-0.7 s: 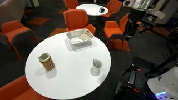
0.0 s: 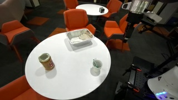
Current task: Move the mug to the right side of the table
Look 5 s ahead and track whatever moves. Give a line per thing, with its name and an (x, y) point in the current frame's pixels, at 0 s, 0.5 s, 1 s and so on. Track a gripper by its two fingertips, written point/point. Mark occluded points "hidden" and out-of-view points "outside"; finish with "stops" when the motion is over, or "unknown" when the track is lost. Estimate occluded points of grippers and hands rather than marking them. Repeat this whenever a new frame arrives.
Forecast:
white mug with green stirrer: (97, 66) (97, 66) (97, 66) (97, 66) (97, 65) (96, 65) (93, 61) (90, 56) (91, 53) (96, 53) (101, 54)
gripper: (124, 37)/(124, 42) (119, 49)/(113, 54) (112, 56)/(106, 61) (104, 60)/(99, 64) (100, 61)/(97, 65) (97, 62)/(96, 63) (93, 58)/(93, 59) (87, 54)/(87, 55) (88, 50)/(89, 51) (92, 52)/(93, 52) (97, 56)/(98, 56)

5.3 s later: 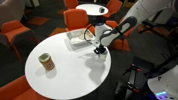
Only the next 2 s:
gripper: (99, 56)/(100, 56) (96, 56)/(97, 55) (96, 55)/(97, 55) (95, 55)/(97, 54) (92, 51)/(98, 51)

